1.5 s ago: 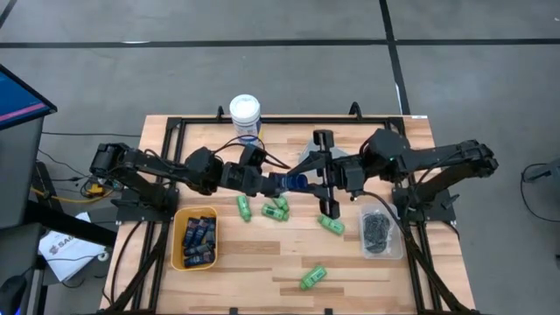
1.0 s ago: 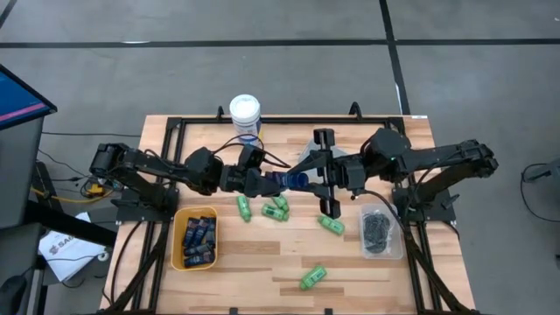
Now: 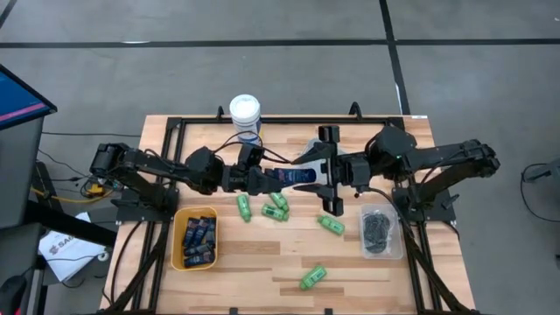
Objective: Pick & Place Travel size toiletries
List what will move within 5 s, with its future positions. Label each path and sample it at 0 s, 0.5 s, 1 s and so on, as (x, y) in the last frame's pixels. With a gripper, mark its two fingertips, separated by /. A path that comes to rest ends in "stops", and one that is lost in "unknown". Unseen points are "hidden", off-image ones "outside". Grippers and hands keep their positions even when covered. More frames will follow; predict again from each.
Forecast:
dark blue toiletry tube: (294, 176) (270, 188) (247, 200) (223, 213) (202, 229) (198, 235) stops
robot's left gripper: (284, 184)/(283, 184) (286, 168)/(285, 168) (261, 192)/(261, 192) (215, 216)/(215, 216) (192, 245)/(192, 245) (188, 246)/(189, 246) (187, 246)/(194, 249) (212, 246)/(214, 246) (228, 222)/(222, 225) stops
robot's right gripper: (295, 189)/(293, 166) (320, 182)/(319, 154) (353, 177)/(353, 150) (345, 187)/(344, 162) (339, 181)/(337, 158) (336, 181)/(335, 160) (334, 196)/(337, 179) (328, 219)/(330, 204) (319, 222)/(322, 209) (319, 223)/(322, 211) (320, 218)/(322, 213)

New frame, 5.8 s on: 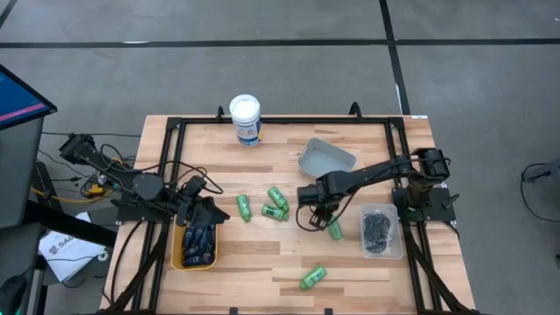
small green bottle: (334, 227) (334, 227) (334, 227) (334, 227) hidden hidden hidden hidden hidden hidden (325, 168)
robot's right gripper: (324, 214)/(328, 207) (326, 217)/(336, 207) (320, 218)/(329, 208) (346, 237)/(337, 223) (348, 238)/(337, 226) (341, 236)/(330, 224) (340, 234)/(329, 225) (337, 232)/(331, 225) (319, 216)/(314, 208) (315, 162)/(317, 152) (318, 170)/(320, 161)

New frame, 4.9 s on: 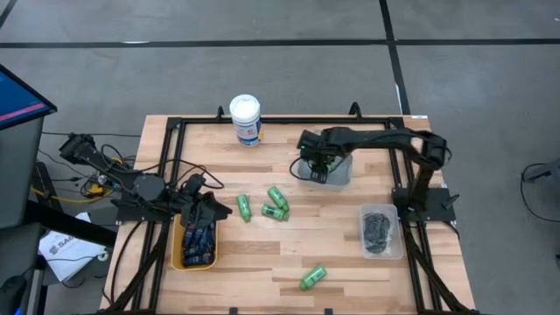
small green bottle: (313, 277) (313, 277) (313, 277) (313, 277) hidden hidden hidden hidden hidden (332, 164) hidden
robot's left gripper: (232, 212)/(227, 217) (233, 205)/(229, 210) (233, 202)/(230, 208) (235, 193)/(232, 200) (236, 181)/(236, 188) (237, 183)/(236, 191) (237, 183)/(236, 191) (237, 183)/(236, 190) stops
robot's right gripper: (316, 168)/(319, 159) (317, 173)/(319, 162) (313, 174)/(316, 158) (322, 245)/(313, 227) (317, 285)/(306, 267) (319, 283)/(312, 265) (315, 272)/(311, 260) (315, 250)/(311, 240) (322, 220)/(318, 211) (341, 197)/(337, 189) (322, 156)/(323, 146)

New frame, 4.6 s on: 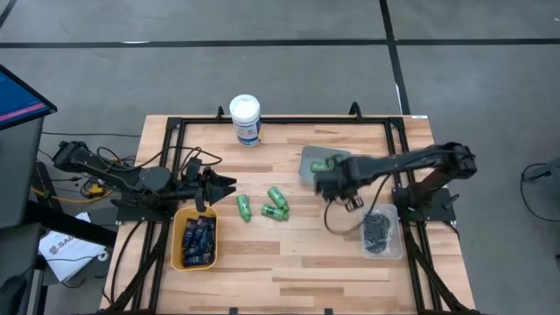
robot's left gripper: (237, 181)/(236, 188) (236, 178)/(236, 185) (236, 177)/(236, 184) (236, 177)/(236, 184) (236, 177)/(236, 184) (234, 180)/(231, 187) (221, 174)/(214, 181) stops
robot's right gripper: (341, 190)/(337, 181) (321, 156)/(323, 147) (323, 174)/(323, 165) (324, 178)/(324, 169) (325, 175)/(327, 163) (289, 174)/(296, 163) (274, 192)/(283, 182) (273, 201)/(281, 190) (273, 201)/(280, 190) (274, 205)/(279, 195) (272, 201)/(275, 193)

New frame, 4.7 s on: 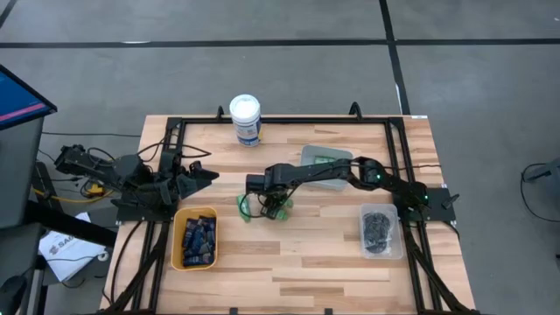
small green bottle: (283, 199) hidden hidden hidden (312, 163) stops
robot's left gripper: (219, 176)/(211, 182) (219, 176)/(211, 182) (219, 176)/(211, 182) (219, 175)/(211, 182) (219, 175)/(212, 182) (219, 175)/(211, 182) (219, 175)/(211, 182) (223, 179)/(216, 187) (249, 215)/(247, 227) (248, 207)/(244, 220) (248, 200)/(243, 212)
robot's right gripper: (275, 204)/(279, 197) (272, 192)/(275, 184) (298, 150)/(303, 143) (308, 150)/(317, 148) (303, 159)/(311, 159) (308, 161)/(317, 161) (307, 160)/(317, 161) (305, 155)/(317, 153) (310, 164)/(319, 157) (307, 181)/(315, 173) (306, 190)/(313, 181)

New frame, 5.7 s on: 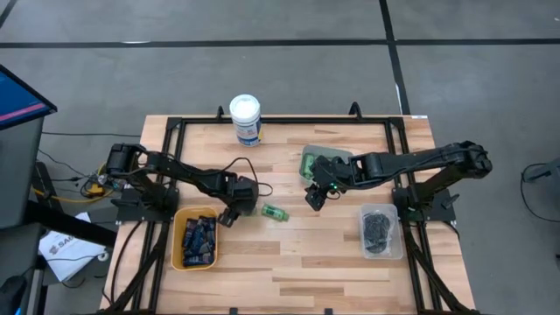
small green bottle: (245, 207) (247, 200) (249, 192) (251, 180) (258, 171) (267, 169) (269, 166) stops
robot's left gripper: (246, 204)/(240, 215) (245, 205)/(242, 213) (248, 199)/(247, 208) (252, 175)/(254, 184) (260, 170)/(262, 180) (272, 166)/(274, 175) (273, 165)/(275, 174) stops
robot's right gripper: (306, 190)/(313, 181) (305, 189)/(312, 181) (300, 188)/(306, 180) (283, 177)/(289, 169) (276, 160)/(283, 150) (274, 164)/(281, 151) (273, 164)/(279, 150) (272, 161)/(278, 147) (272, 160)/(278, 146) (265, 164)/(270, 149) (267, 163)/(270, 154)

